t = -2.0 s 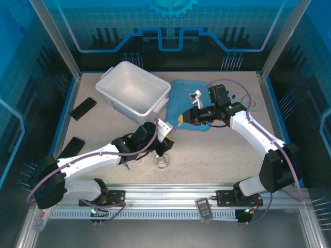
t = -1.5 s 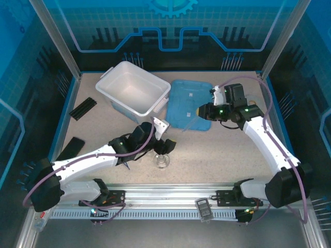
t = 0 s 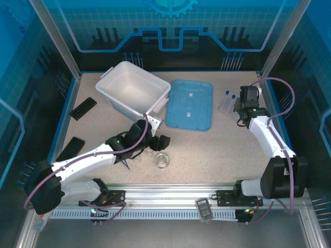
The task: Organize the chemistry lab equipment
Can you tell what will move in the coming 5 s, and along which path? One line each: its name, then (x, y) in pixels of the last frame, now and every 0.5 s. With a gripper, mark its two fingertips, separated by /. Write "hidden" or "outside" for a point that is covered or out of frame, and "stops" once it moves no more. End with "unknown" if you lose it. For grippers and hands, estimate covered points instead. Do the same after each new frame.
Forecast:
robot's left gripper: (156, 132)/(168, 138) (154, 132)/(165, 138) (153, 133)/(164, 139) (152, 133)/(164, 139) (152, 133)/(164, 139) (150, 135)/(162, 140) (152, 138)/(164, 144) (156, 148)/(167, 156) (157, 153)/(167, 160) (158, 155)/(165, 160) (160, 155)/(163, 157)
robot's right gripper: (244, 105)/(247, 106) (243, 103)/(245, 103) (244, 103)/(246, 104) (242, 104)/(245, 105) (240, 103)/(246, 104) (241, 97)/(249, 101) (210, 107)/(220, 107) (189, 128)/(198, 125) stops

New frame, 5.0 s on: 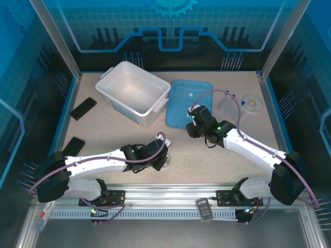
large glass flask: (162, 160) (167, 156) (172, 128) (163, 109) (150, 101) (142, 98) (143, 103) (143, 106) (143, 108) (144, 110) (146, 113)
robot's left gripper: (160, 155)/(163, 157) (164, 151)/(167, 153) (169, 124)/(172, 126) (161, 96)/(165, 98) (143, 87)/(146, 88) (139, 95)/(143, 96) (141, 93)/(144, 94) (142, 101)/(145, 102) (144, 106)/(147, 107) (145, 111)/(147, 112) (147, 116)/(149, 118)
robot's right gripper: (190, 127)/(198, 124) (192, 127)/(199, 124) (195, 125)/(202, 122) stops

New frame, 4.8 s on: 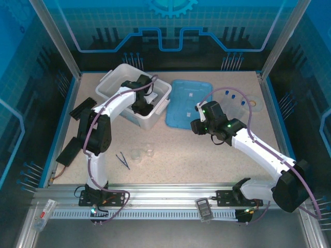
robot's left gripper: (145, 114)/(148, 115) (147, 116)/(149, 117) (147, 114)/(151, 116) (147, 113)/(152, 115) (144, 114)/(153, 118) (144, 105)/(156, 110) (146, 110)/(158, 115) (142, 132)/(152, 138) (129, 145)/(140, 148) (128, 150)/(139, 152) (129, 152)/(139, 154)
robot's right gripper: (194, 124)/(201, 122) (194, 124)/(202, 122) (194, 124)/(202, 122) (194, 124)/(202, 122) (194, 124)/(202, 121) (193, 124)/(202, 121) (191, 125)/(202, 121) (187, 126)/(196, 122) (176, 133)/(187, 126) (174, 133)/(184, 126) (175, 131)/(183, 126)

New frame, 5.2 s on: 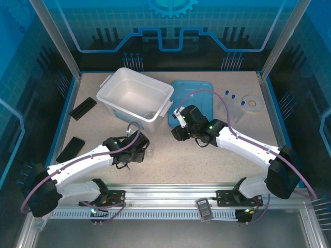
robot's left gripper: (130, 152)/(140, 153) (130, 152)/(139, 154) (132, 152)/(138, 153) (130, 147)/(136, 148) (126, 123)/(132, 124) (128, 100)/(133, 101) (137, 96)/(142, 97) (138, 101)/(143, 102) (140, 104)/(144, 105) stops
robot's right gripper: (175, 131)/(183, 126) (176, 130)/(183, 126) (176, 129)/(182, 125) (176, 127)/(183, 123) (178, 129)/(185, 125) (179, 128)/(186, 124) (180, 128)/(187, 124) stops

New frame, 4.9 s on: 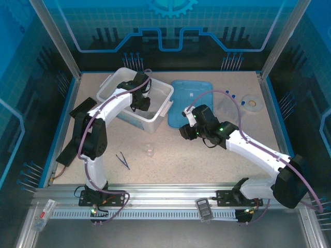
robot's left gripper: (140, 105)/(145, 107) (140, 107)/(145, 108) (138, 109)/(145, 111) (136, 106)/(147, 110) (137, 101)/(149, 105) (138, 127)/(150, 132) (140, 143)/(152, 148) (144, 146)/(155, 152) (144, 145)/(155, 152) (145, 146)/(154, 151) (145, 145)/(152, 149)

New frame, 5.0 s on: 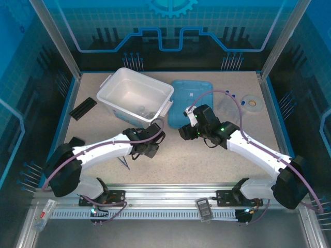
robot's left gripper: (145, 145)/(152, 149) (136, 133)/(144, 137) (124, 105)/(134, 108) (128, 90)/(136, 92) (128, 93)/(136, 94) (127, 97)/(134, 99) (127, 101)/(135, 102) (130, 104)/(137, 105) (130, 104)/(139, 105) (129, 104)/(141, 105) (127, 95)/(140, 96)

